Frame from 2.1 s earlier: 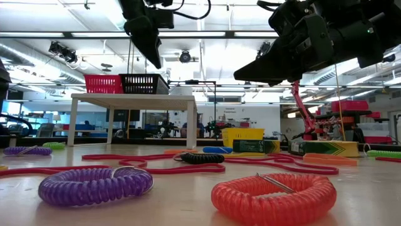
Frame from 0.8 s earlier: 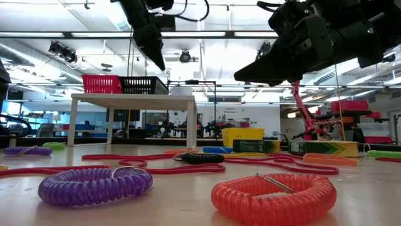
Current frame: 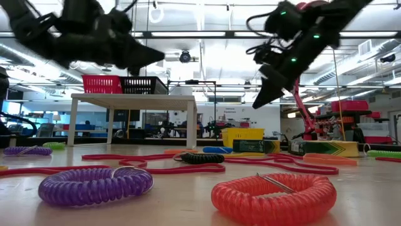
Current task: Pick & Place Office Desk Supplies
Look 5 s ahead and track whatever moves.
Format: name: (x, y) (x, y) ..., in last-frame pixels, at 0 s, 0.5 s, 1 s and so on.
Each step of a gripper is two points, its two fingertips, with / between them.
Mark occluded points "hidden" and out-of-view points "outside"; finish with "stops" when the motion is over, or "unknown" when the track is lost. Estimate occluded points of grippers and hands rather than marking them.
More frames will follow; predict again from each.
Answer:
yellow plastic basket: (243, 139) (243, 139) (243, 139) (229, 100) (203, 57) (187, 77) (184, 78) (185, 82) (184, 84) (180, 85) (180, 87)
robot's left gripper: (163, 57)/(163, 56) (142, 64)/(142, 64) (142, 68)/(142, 68) stops
robot's right gripper: (253, 107)/(253, 107) (246, 123)/(246, 120) (249, 135)/(248, 133) (243, 113)/(243, 113) (206, 48)/(206, 48) (187, 70)/(187, 70) (186, 72)/(186, 72) (184, 74)/(185, 74) (178, 69)/(179, 68) (174, 67)/(176, 66) (204, 59)/(205, 59)

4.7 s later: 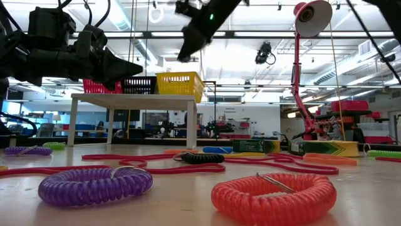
red rubber band: (128, 157) (128, 157) (128, 157) (128, 157) (128, 157) (128, 157) (128, 157) (128, 157) (123, 129) (118, 95) (112, 61)
robot's left gripper: (142, 69)/(142, 68) (142, 69)/(142, 68) (142, 69)/(142, 68) (142, 69)/(142, 68) (142, 69)/(142, 68) (142, 66)/(142, 66) (140, 91)/(139, 90) (122, 141)/(119, 141) (123, 157)/(120, 159) (104, 123)/(104, 123) (114, 47)/(115, 47)
robot's right gripper: (180, 56)/(182, 54) (207, 78)/(208, 78) (202, 87)/(202, 87) (201, 84)/(201, 84) (210, 68)/(211, 68) (247, 72)/(247, 73) (260, 74)/(260, 75) (261, 74)/(261, 74) (266, 70)/(266, 70) stops

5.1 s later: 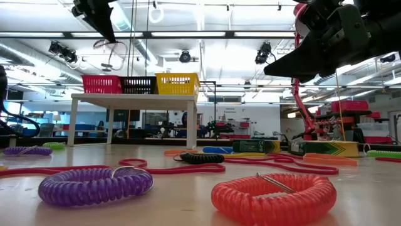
red rubber band: (111, 54) (113, 72) hidden hidden hidden hidden hidden hidden hidden hidden hidden
robot's left gripper: (114, 42)/(114, 42) (113, 62)/(113, 62) (110, 74)/(114, 75) (117, 59)/(119, 59) (106, 58)/(112, 62) (105, 48)/(111, 56) (119, 58)/(120, 60) (151, 55)/(151, 54) (113, 98)/(112, 94) (75, 132)/(70, 132) (24, 141)/(13, 145)

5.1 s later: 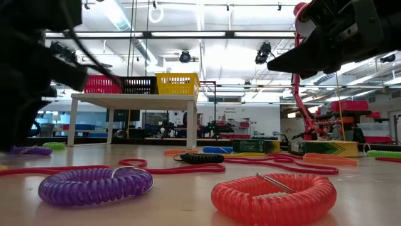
purple coil keychain: (28, 151) (47, 136) (108, 78) (145, 65) hidden hidden hidden hidden hidden hidden hidden
green and yellow crayon box: (324, 148) (324, 148) (324, 148) (324, 148) (324, 148) (324, 148) (324, 148) (324, 148) (323, 148) (321, 149) (288, 102)
robot's left gripper: (18, 146)/(4, 151) (20, 150)/(15, 152) (123, 50)/(123, 50) (147, 60)/(147, 60) (143, 83)/(145, 83) (146, 66)/(147, 64) (160, 36)/(159, 34) (155, 54)/(154, 52) (156, 63)/(155, 61) stops
robot's right gripper: (269, 66)/(269, 66) (269, 65)/(269, 66) (268, 64)/(268, 64) (268, 62)/(267, 62) (267, 60)/(267, 61) (269, 59)/(268, 59) (272, 70)/(272, 71) (347, 139)/(354, 141) (337, 141)/(344, 143) (335, 145)/(337, 146) (300, 90)/(300, 90)

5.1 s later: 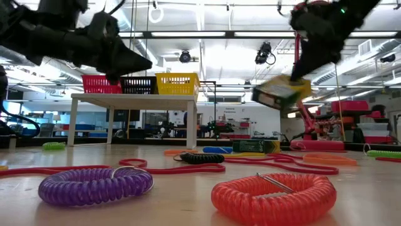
green and yellow crayon box: (282, 92) (227, 55) (195, 43) (185, 62) (182, 71) (180, 78) (180, 82) (179, 86) stops
robot's left gripper: (151, 64)/(151, 63) (137, 59)/(136, 57) (138, 62)/(138, 61) (139, 62)/(138, 61) (138, 62)/(138, 61) (138, 62)/(138, 61) (138, 62)/(138, 61) (138, 63)/(138, 61) (138, 61)/(137, 60) (164, 37)/(164, 37) (169, 59)/(170, 58)
robot's right gripper: (290, 79)/(290, 80) (232, 38)/(232, 37) (198, 31)/(198, 31) (187, 51)/(187, 51) (181, 66)/(181, 65) (181, 66)/(181, 66) (181, 70)/(181, 69) (180, 69)/(180, 63) (190, 42)/(191, 39) (223, 42)/(223, 42) (246, 66)/(246, 66)

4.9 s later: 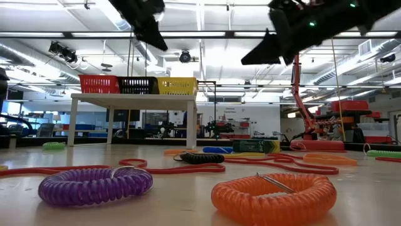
green and yellow crayon box: (179, 87) (179, 87) (179, 87) (179, 87) (179, 87) (179, 87) (179, 87) (181, 86) (184, 83) (185, 80) (183, 78)
robot's left gripper: (166, 51)/(167, 51) (182, 71)/(183, 72) (181, 79)/(181, 80) (179, 80)/(179, 81) (178, 81)/(177, 82) (178, 82)/(177, 82) (178, 83)/(177, 83) (178, 79)/(178, 79) (181, 70)/(181, 70) (182, 65)/(182, 65) (178, 63)/(178, 63)
robot's right gripper: (242, 63)/(242, 63) (252, 63)/(252, 64) (256, 60)/(256, 60) (256, 60)/(256, 60) (255, 58)/(255, 58) (255, 56)/(255, 56) stops

